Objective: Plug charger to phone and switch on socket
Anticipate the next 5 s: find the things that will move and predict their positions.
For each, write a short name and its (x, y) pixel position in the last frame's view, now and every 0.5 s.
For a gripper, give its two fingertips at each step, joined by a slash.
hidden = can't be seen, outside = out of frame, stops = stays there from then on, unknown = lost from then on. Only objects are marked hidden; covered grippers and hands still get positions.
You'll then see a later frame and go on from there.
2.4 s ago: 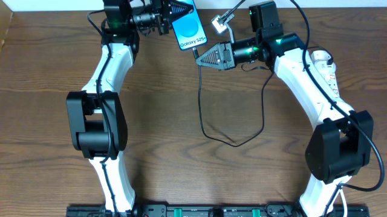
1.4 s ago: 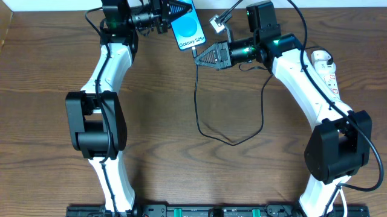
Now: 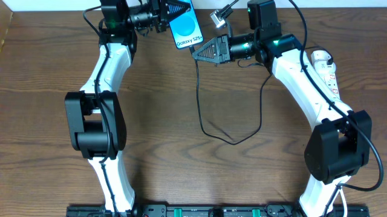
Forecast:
blue-screen Galaxy smartphone: (184, 21) (184, 20) (183, 19) (184, 22) (185, 29) (187, 36) (188, 46) (187, 66) (181, 80) (178, 87) (178, 89)
black charging cable: (261, 104) (260, 103) (259, 102) (259, 104) (258, 107) (258, 110) (259, 114) (265, 118) (268, 123) (268, 126) (268, 127)
robot's left gripper: (190, 9)/(190, 8) (191, 8)/(191, 8) (190, 7)/(190, 7) (191, 7)/(191, 7) (196, 16)/(196, 15) (196, 28)/(196, 27) (196, 41)/(196, 40) (191, 59)/(191, 59) (183, 78)/(184, 78) (181, 80)/(182, 79) (182, 84)/(182, 84)
robot's right gripper: (195, 54)/(195, 54) (194, 53)/(194, 53) (193, 50)/(193, 50) (193, 51)/(193, 51) (200, 54)/(205, 55) (217, 55)/(223, 57) (224, 65)/(234, 66) (226, 66)/(237, 67) stops

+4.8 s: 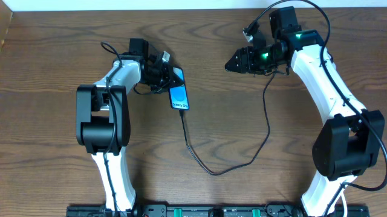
robot's left gripper: (182, 83)/(182, 83) (182, 85)/(182, 85) (180, 86)/(185, 83) (173, 87)/(182, 82) (163, 89)/(174, 85) (151, 93)/(163, 89) (128, 49)/(145, 45) (119, 51)/(149, 44) stops
robot's right gripper: (227, 67)/(238, 68) (227, 67)/(239, 68) (227, 67)/(239, 68) (227, 67)/(239, 68) (227, 67)/(239, 68) (227, 67)/(239, 68) (234, 69)/(239, 69) (294, 53)/(294, 53) (346, 60)/(346, 60) (354, 68)/(354, 68) (351, 71)/(351, 71)

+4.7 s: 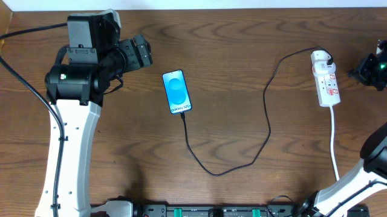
robot's right gripper: (351, 71)/(351, 71) (346, 72)/(346, 72) (337, 71)/(337, 71) (335, 72)/(335, 72) (334, 74)/(334, 74) (335, 75)/(335, 75) (335, 74)/(335, 74) (334, 74)/(334, 74) (334, 75)/(334, 75) (332, 76)/(332, 76) (348, 82)/(348, 82)

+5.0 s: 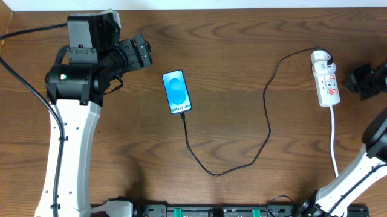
robot's right gripper: (348, 82)/(348, 82) (382, 49)/(382, 49) (353, 69)/(353, 69) (339, 74)/(339, 74) (335, 72)/(335, 72) (334, 74)/(334, 74) (334, 74)/(334, 74) (334, 74)/(334, 74) (327, 77)/(327, 77) (331, 76)/(331, 76) (373, 63)/(373, 63)

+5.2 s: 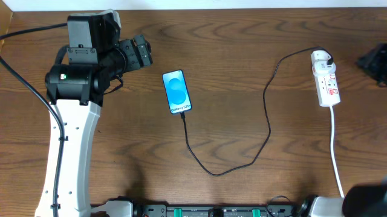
robot's right gripper: (356, 58)/(356, 58) (307, 91)/(347, 89) (310, 113)/(351, 112) (315, 87)/(358, 86) (304, 106)/(344, 103) (295, 114)/(333, 113) (293, 117)/(330, 117) (291, 120)/(327, 120) stops

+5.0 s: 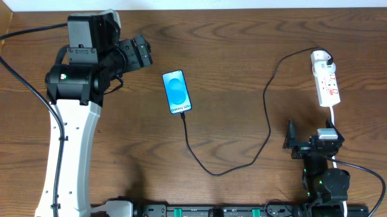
robot's left gripper: (119, 51)/(150, 44) (114, 49)/(146, 45) (114, 64)/(146, 62) (108, 91)/(140, 89) (108, 107)/(141, 108) (106, 116)/(139, 116) (110, 121)/(141, 122) stops

